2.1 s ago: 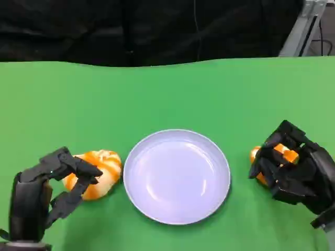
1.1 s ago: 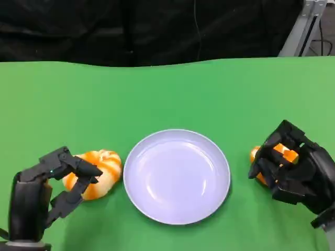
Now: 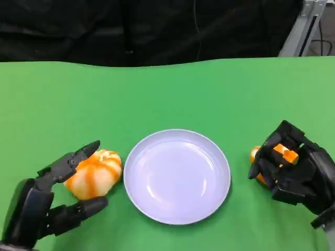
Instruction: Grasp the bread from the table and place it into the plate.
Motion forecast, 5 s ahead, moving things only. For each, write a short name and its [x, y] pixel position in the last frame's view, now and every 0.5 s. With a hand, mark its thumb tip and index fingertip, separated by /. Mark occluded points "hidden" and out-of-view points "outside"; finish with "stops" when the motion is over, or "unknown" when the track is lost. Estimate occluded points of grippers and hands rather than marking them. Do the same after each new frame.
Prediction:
orange-striped bread ring: [93, 175] [93, 175] [93, 175] [93, 175] [93, 175] [93, 175] [93, 174] [94, 174] [95, 173] [94, 169] [93, 162]
left robot hand: [107, 201]/[99, 142] [104, 210]/[99, 147] [106, 204]/[102, 143] [112, 196]/[107, 140] [112, 197]/[108, 144] [111, 199]/[107, 149] [110, 198]/[110, 151] [107, 197]/[112, 153] [107, 193]/[114, 157] [107, 187]/[113, 159] [105, 182]/[111, 155]

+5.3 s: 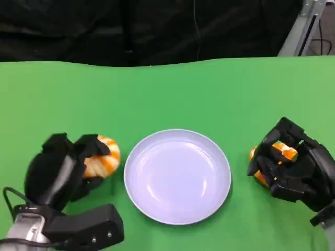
orange-striped bread ring: [92, 157] [97, 144] [121, 142] [142, 143] [156, 150] [169, 159] [175, 167] [174, 178] [175, 191] stops
left robot hand: [103, 178]/[109, 153] [110, 168]/[117, 141] [132, 169]/[141, 142] [151, 172]/[161, 144] [164, 177]/[173, 149] [176, 183]/[184, 154] [179, 187]/[189, 153] [180, 190]/[189, 143] [181, 197]/[187, 132] [174, 193]/[175, 118] [154, 182]/[144, 100]

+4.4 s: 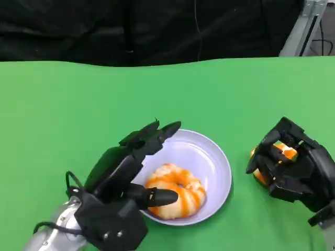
left robot hand: [178, 196]/[181, 123] [159, 181]/[149, 99] [138, 184]/[124, 105] [116, 187]/[98, 112] [104, 192]/[86, 121] [94, 183]/[74, 122] [91, 180]/[71, 123] [96, 179]/[82, 132] [100, 176]/[100, 152] [101, 175]/[108, 166] [98, 175]/[108, 169]

